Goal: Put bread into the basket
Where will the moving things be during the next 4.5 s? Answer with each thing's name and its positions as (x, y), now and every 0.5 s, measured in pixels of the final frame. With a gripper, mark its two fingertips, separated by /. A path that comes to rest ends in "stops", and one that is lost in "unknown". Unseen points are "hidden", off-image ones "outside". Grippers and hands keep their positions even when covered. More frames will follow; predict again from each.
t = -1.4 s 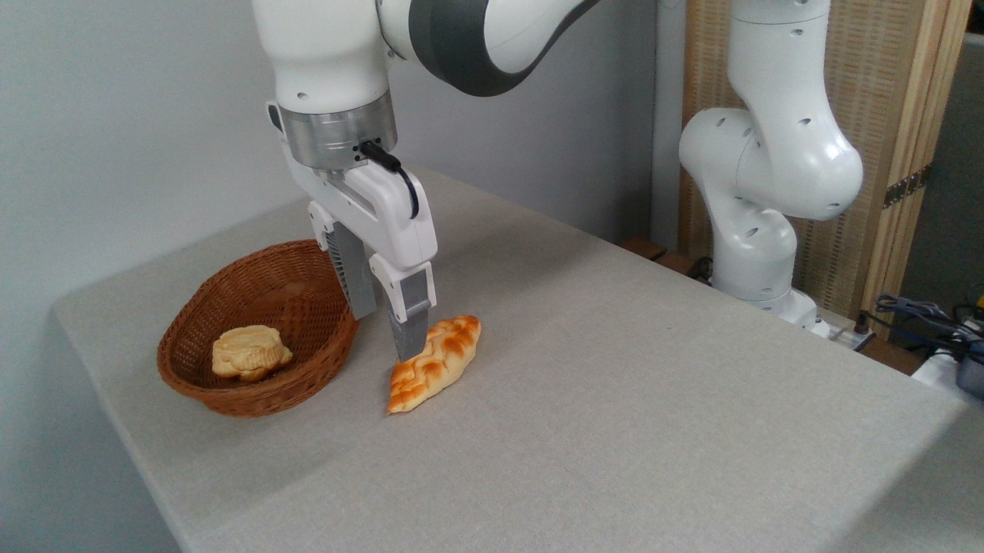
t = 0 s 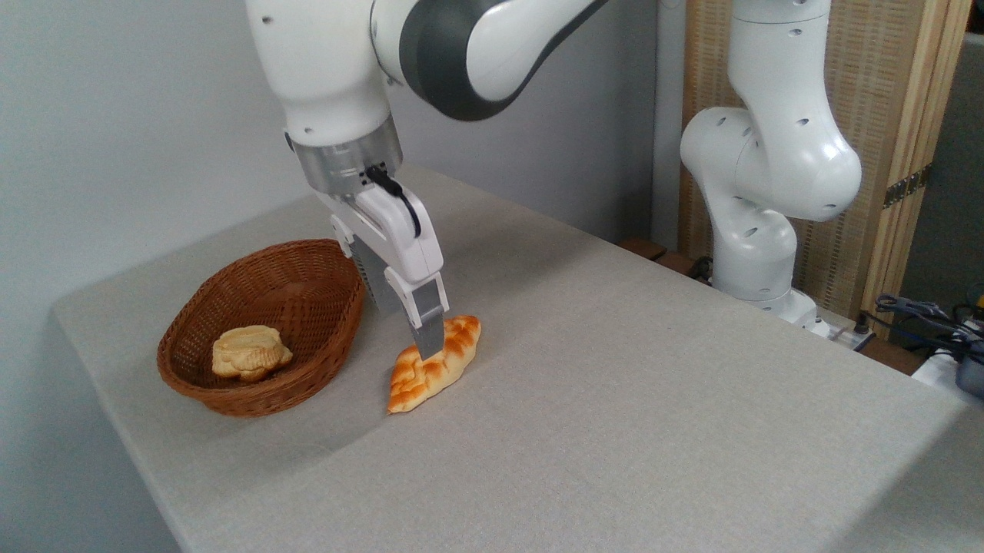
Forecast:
long golden croissant bread: (434, 363) (434, 363) (432, 361) (430, 359) (430, 358) (424, 332) (367, 322) (297, 317) (270, 316) (272, 318)
robot gripper: (389, 315)/(432, 356) (409, 333)/(447, 372) (414, 340)/(450, 377) (415, 343)/(450, 378) (423, 350)/(444, 372) (418, 320)/(437, 338) (355, 303)/(379, 326) (277, 292)/(309, 320) (275, 295)/(315, 327) (323, 308)/(372, 343)

